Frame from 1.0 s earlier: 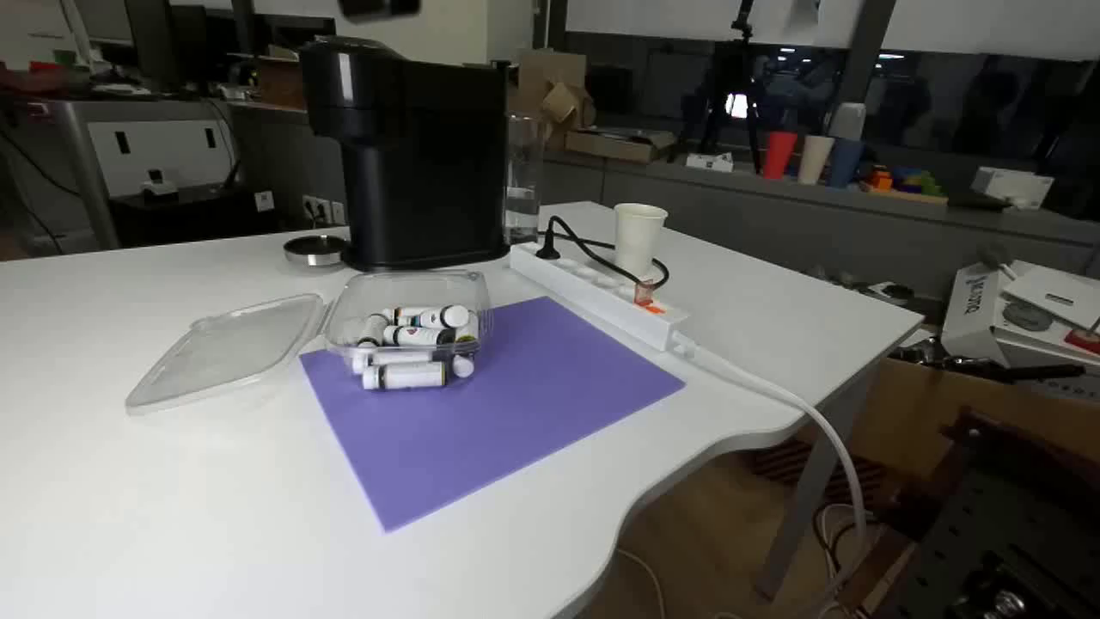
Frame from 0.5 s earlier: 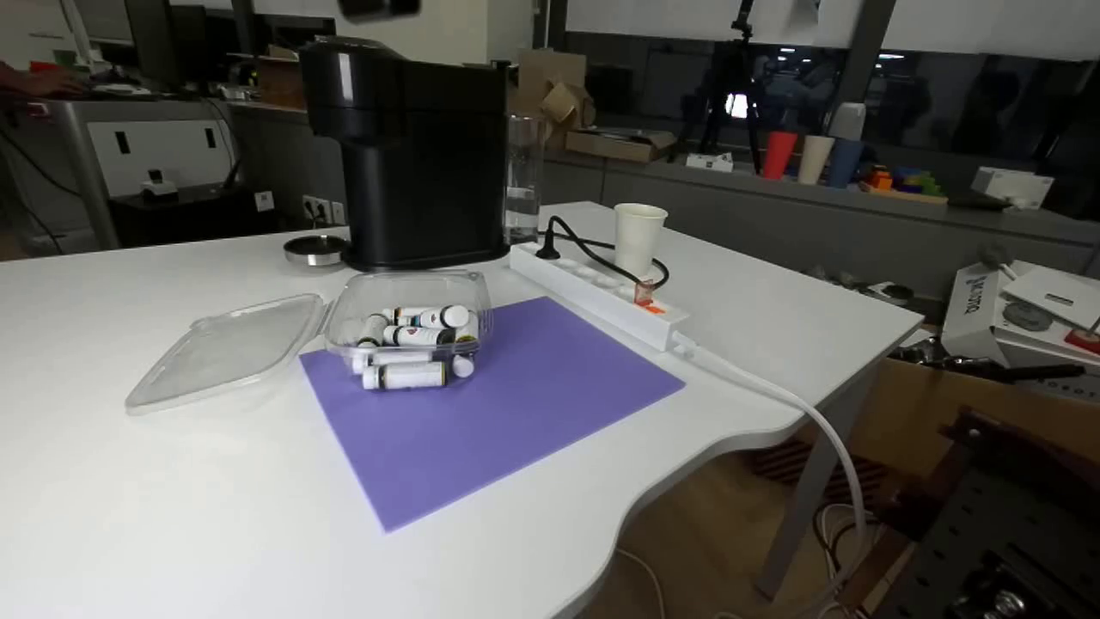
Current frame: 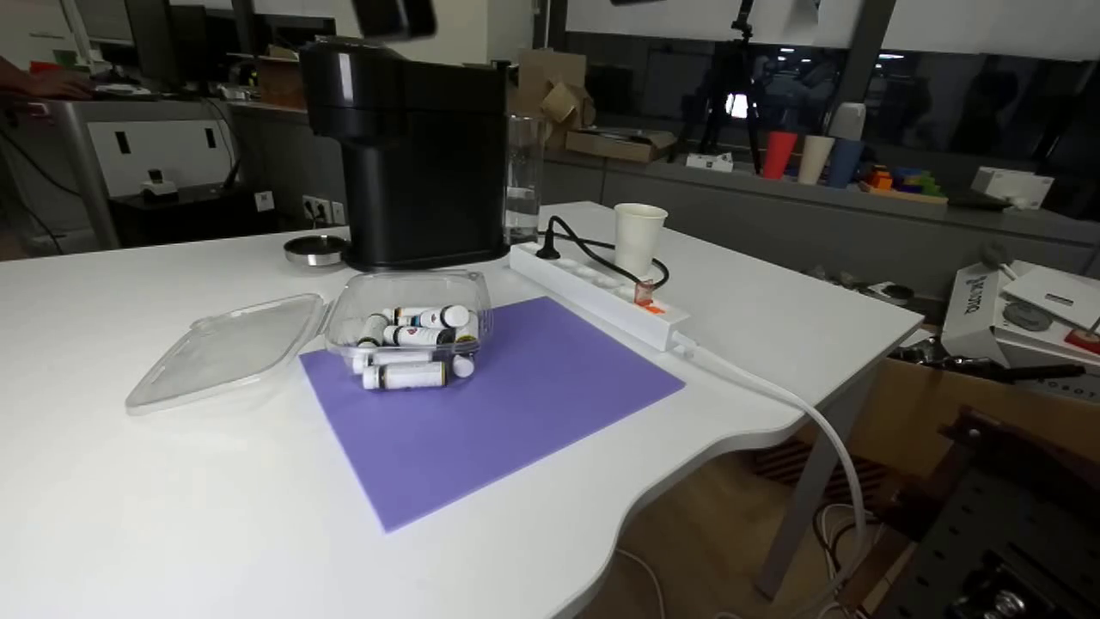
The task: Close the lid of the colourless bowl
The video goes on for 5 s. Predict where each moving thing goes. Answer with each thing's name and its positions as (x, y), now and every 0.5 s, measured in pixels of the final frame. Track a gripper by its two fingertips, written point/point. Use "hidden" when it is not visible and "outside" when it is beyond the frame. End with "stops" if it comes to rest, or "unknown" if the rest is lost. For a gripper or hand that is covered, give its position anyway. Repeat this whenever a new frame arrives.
clear plastic hinged lid: (230, 351) (230, 351) (230, 351) (230, 351) (230, 351) (230, 351) (230, 351) (230, 351) (230, 351) (226, 344) (221, 326)
black two-finger gripper: outside (532, 215)/(644, 151) (488, 241)/(538, 174) (446, 259)/(489, 188) (386, 307)/(421, 225) (328, 353)/(355, 262) (298, 387)/(317, 293) (270, 417)/(282, 321) (273, 401)/(279, 309) (283, 381)/(284, 293) (271, 357)/(272, 273)

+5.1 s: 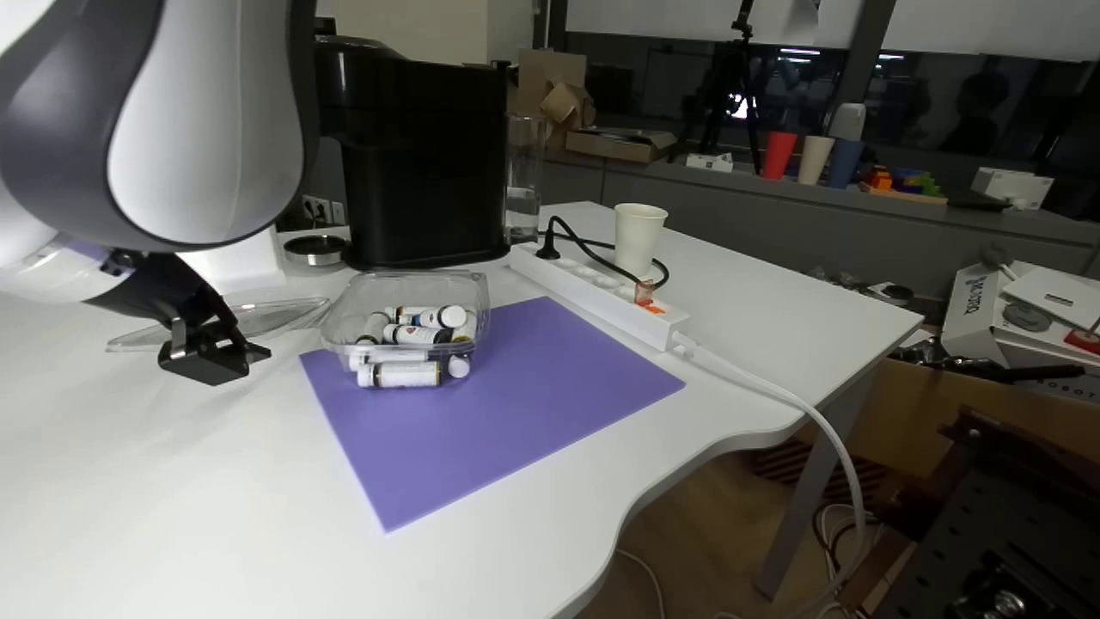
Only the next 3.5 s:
clear plastic hinged lid: (220, 323) (233, 285) (257, 266) (282, 248) (308, 230) (343, 255) (379, 279) (402, 296)
black two-finger gripper: (268, 354)/(270, 270) (241, 319)/(244, 236) (250, 282)/(281, 202) (263, 245)/(322, 168) (275, 208)/(363, 134) (337, 219)/(427, 161) (399, 230)/(492, 188) (440, 237)/(534, 206)

